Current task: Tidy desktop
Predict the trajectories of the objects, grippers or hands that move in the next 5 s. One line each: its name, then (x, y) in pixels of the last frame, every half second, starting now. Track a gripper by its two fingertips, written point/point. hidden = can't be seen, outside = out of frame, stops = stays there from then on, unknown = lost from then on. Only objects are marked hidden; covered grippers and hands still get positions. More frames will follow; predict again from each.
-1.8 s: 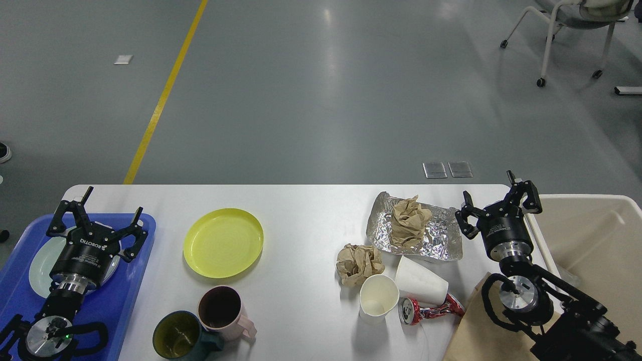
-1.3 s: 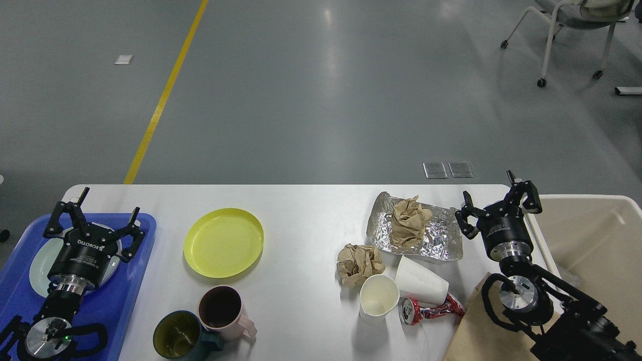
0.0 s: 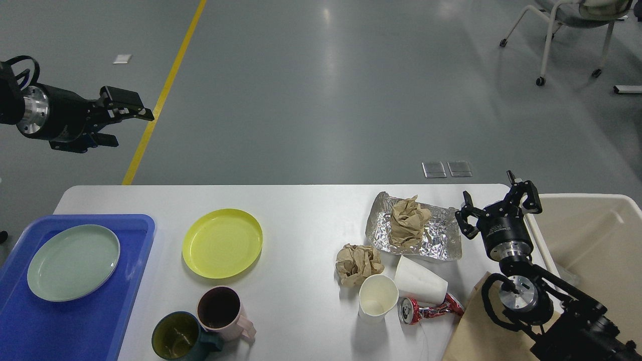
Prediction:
pink mug: (225, 313) (225, 313) (225, 313) (225, 313) (225, 313) (225, 313) (224, 311) (223, 309) (223, 307) (204, 276) (180, 241)
robot's left gripper: (151, 112)/(118, 136) (202, 155)/(154, 154) (225, 186)/(158, 182) (224, 190)/(158, 190) (235, 270)/(186, 268) (221, 297)/(180, 291) (224, 301)/(188, 295) (208, 300)/(196, 298) (207, 298)/(207, 298) (187, 273)/(187, 273) (164, 228)/(164, 228)

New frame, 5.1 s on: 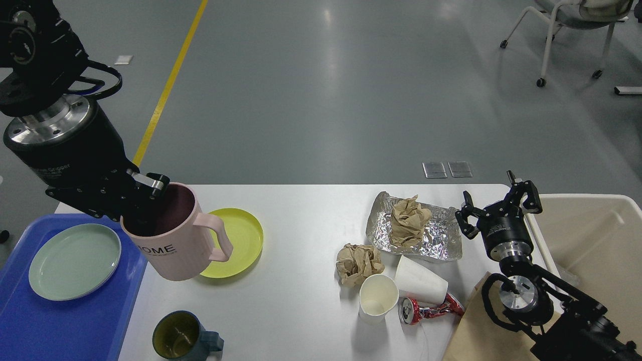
pink mug: (174, 233) (99, 242) (61, 285) (63, 329) (63, 327) (75, 320) stops
robot's left gripper: (162, 225)/(162, 225) (78, 220)/(78, 220) (47, 286)/(47, 286) (44, 331)/(44, 331) (44, 326)/(44, 326) (73, 303)/(30, 325) (53, 300)/(4, 323) (95, 199)/(38, 205) (161, 154)/(87, 155) (180, 177)/(109, 182) (191, 252)/(139, 262)

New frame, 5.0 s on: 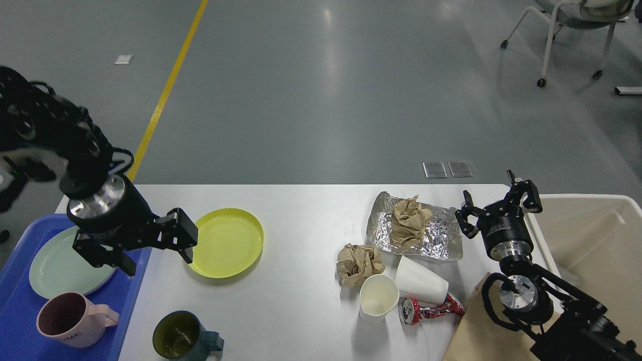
dark teal mug: (185, 337) (185, 337) (185, 337) (185, 337) (190, 332) (182, 310) (167, 251) (163, 220) (54, 205) (28, 250) (2, 295)
robot's left gripper: (192, 255)/(140, 266) (185, 321)/(143, 318) (181, 329)/(143, 323) (176, 327)/(158, 325) (171, 328)/(171, 328) (164, 315)/(164, 315) (142, 252)/(142, 252) (144, 220)/(144, 220) (24, 211)/(24, 211) outside outside

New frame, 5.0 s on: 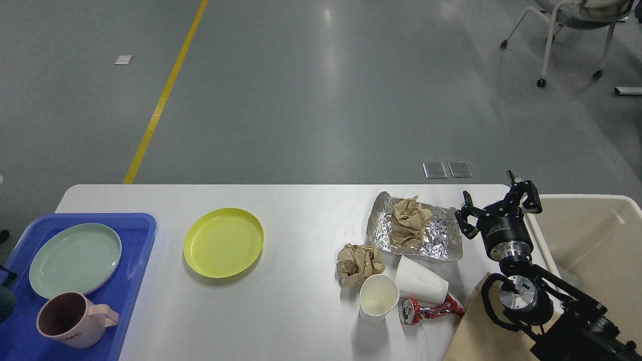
dark teal mug: (0, 298) (5, 318) (7, 323) (9, 329) stops
robot's left gripper: outside outside outside outside outside outside (54, 172)/outside (183, 135)/(115, 139) (191, 157)/(124, 164) (208, 193)/(150, 197) (213, 239)/(173, 258)

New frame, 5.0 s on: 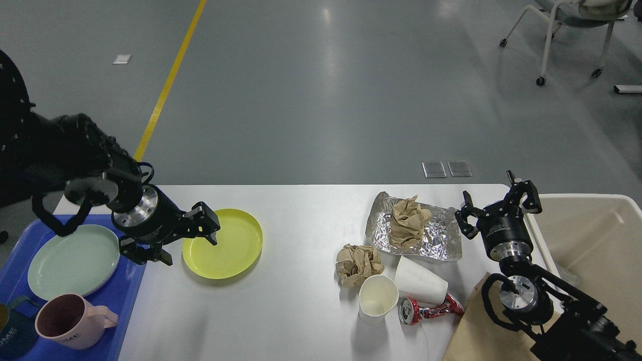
yellow plate: (224, 243) (224, 243) (224, 243) (224, 243) (224, 243) (225, 243) (231, 245) (232, 241) (232, 225) (226, 198) (157, 181)
robot's left gripper: (210, 239)/(172, 259) (186, 250)/(153, 279) (203, 245)/(182, 269) (203, 250)/(186, 275) (201, 254)/(187, 276) (199, 258)/(192, 270) (202, 271)/(201, 272) (206, 273)/(206, 273) (194, 253)/(194, 253) (184, 219)/(184, 219) (136, 204)/(136, 204)

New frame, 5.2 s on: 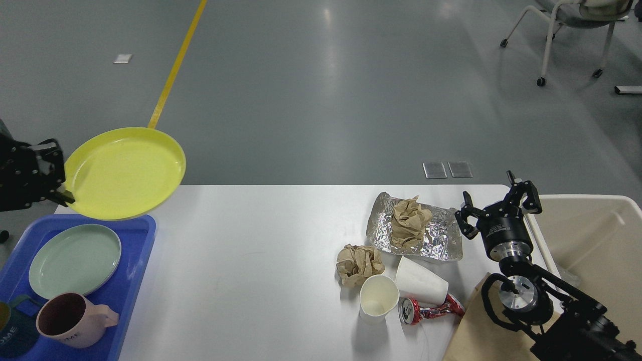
yellow plate: (124, 173) (64, 202) (60, 241) (69, 255) (72, 257) stops
robot's left gripper: (80, 197)/(80, 197) (17, 233)/(17, 233) (7, 274)/(7, 274) (22, 282)/(22, 282) (27, 276)/(16, 287) (35, 257)/(0, 289) (38, 200)/(5, 234) (39, 105)/(44, 150) (56, 27)/(95, 77) (65, 100)/(118, 126) (104, 171)/(148, 190)

